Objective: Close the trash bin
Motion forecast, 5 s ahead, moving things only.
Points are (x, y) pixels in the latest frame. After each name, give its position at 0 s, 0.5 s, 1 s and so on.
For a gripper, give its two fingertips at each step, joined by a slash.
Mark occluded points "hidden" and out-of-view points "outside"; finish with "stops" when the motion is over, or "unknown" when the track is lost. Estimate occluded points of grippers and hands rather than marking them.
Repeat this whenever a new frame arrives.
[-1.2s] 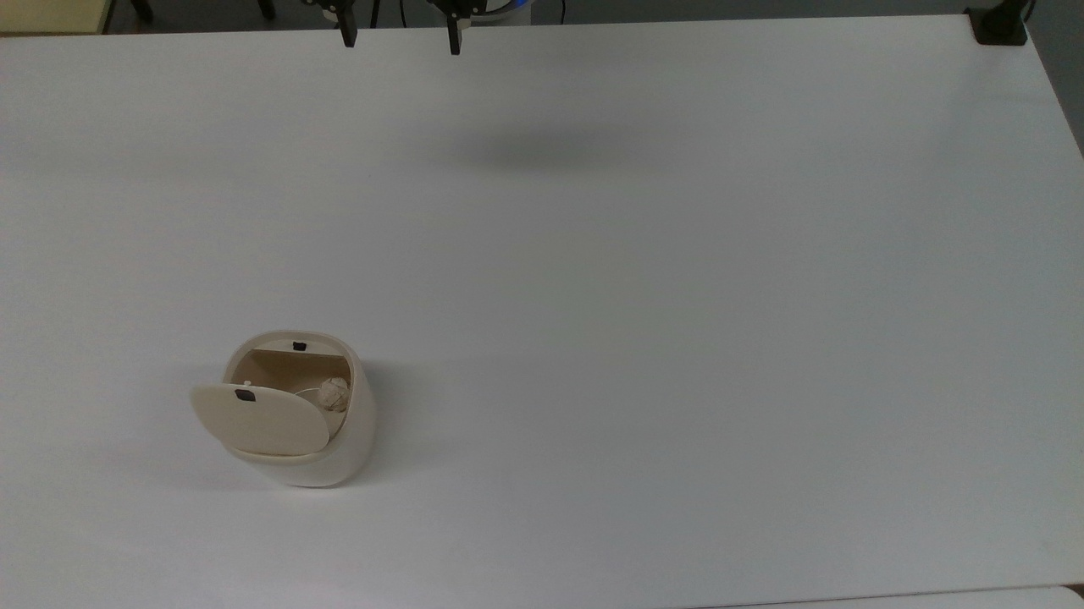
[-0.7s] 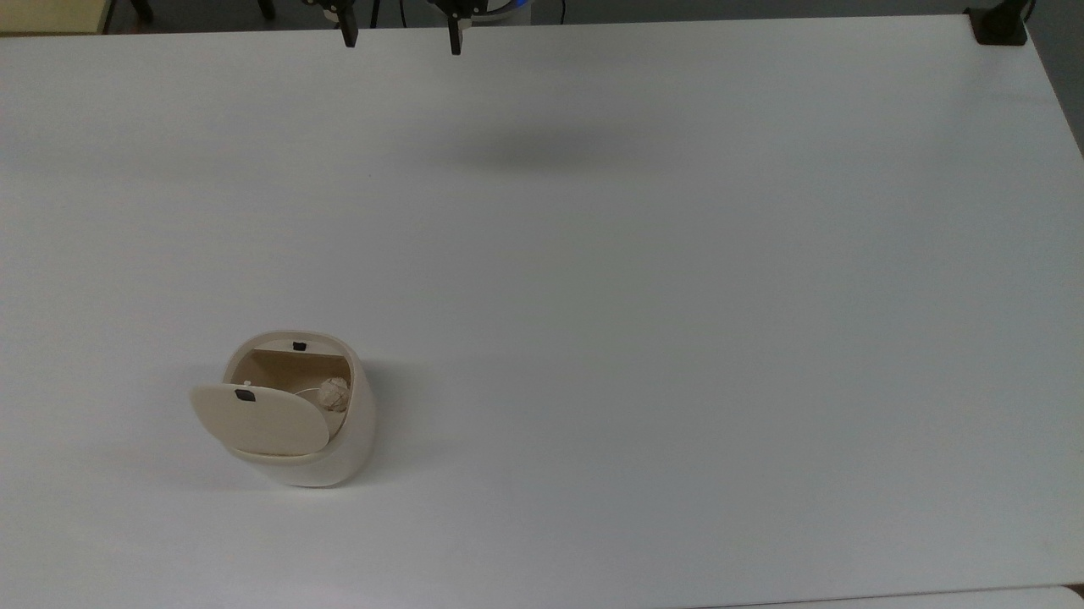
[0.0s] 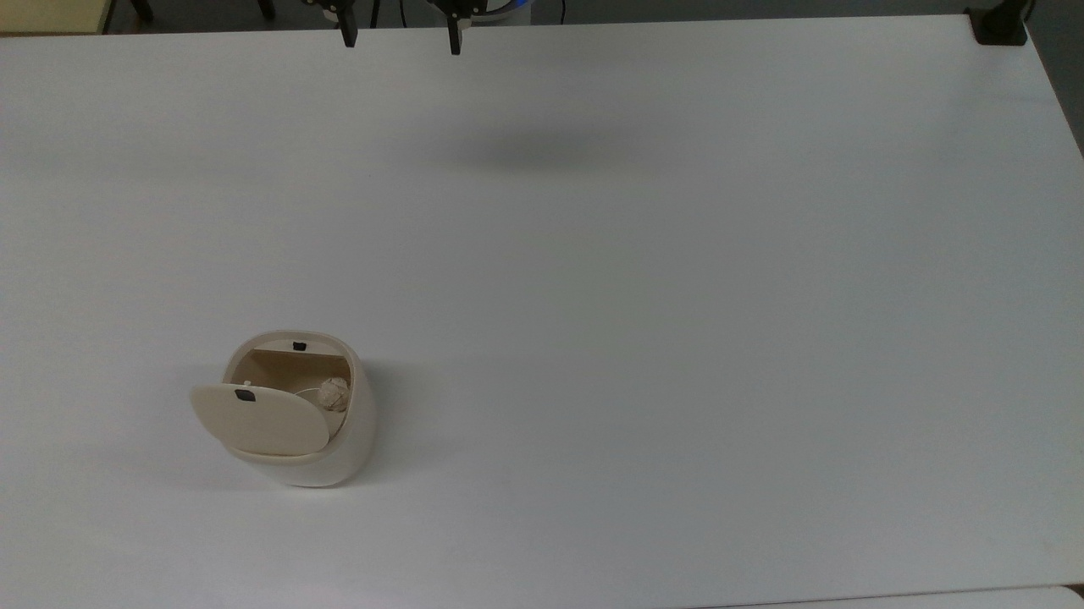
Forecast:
gripper: (356, 44)/(451, 51) (347, 42)/(443, 50) (271, 116)/(374, 130) (134, 184)/(223, 215) (138, 293)/(181, 319) (196, 359)/(196, 360) (201, 393)/(201, 394) (198, 399)/(198, 399) (201, 404)/(201, 405) (215, 413)/(216, 414) (244, 398)/(244, 399)

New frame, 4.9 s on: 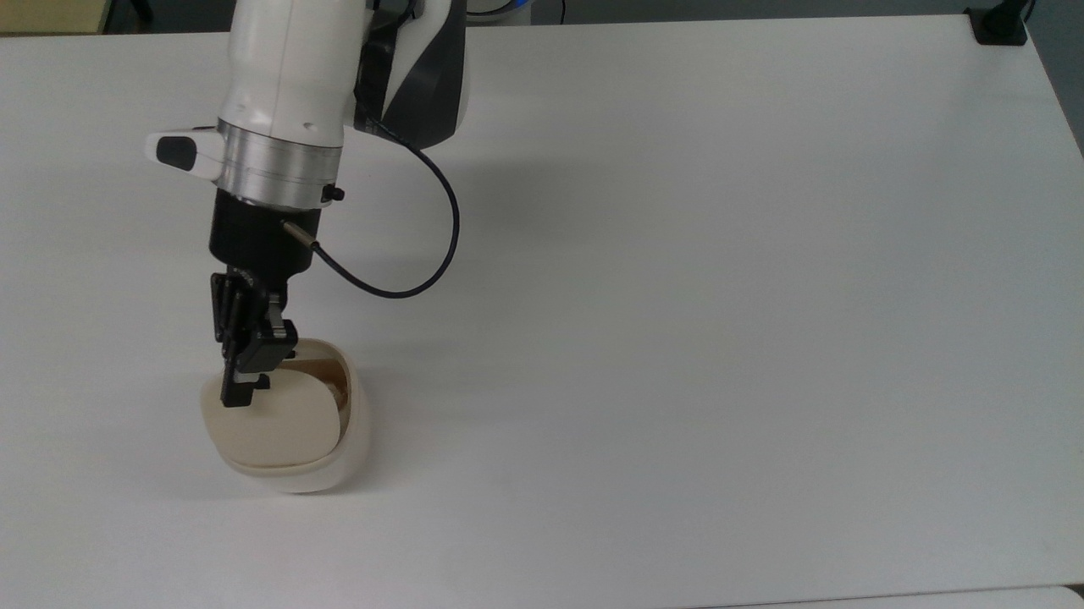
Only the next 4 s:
gripper: (232, 403)/(233, 404) (262, 387)/(262, 387) (262, 374)/(263, 374) (265, 367)/(265, 368) (237, 253)/(237, 253) (322, 117)/(324, 119) (392, 46)/(425, 52) (338, 35)/(434, 39) (316, 35)/(412, 41)

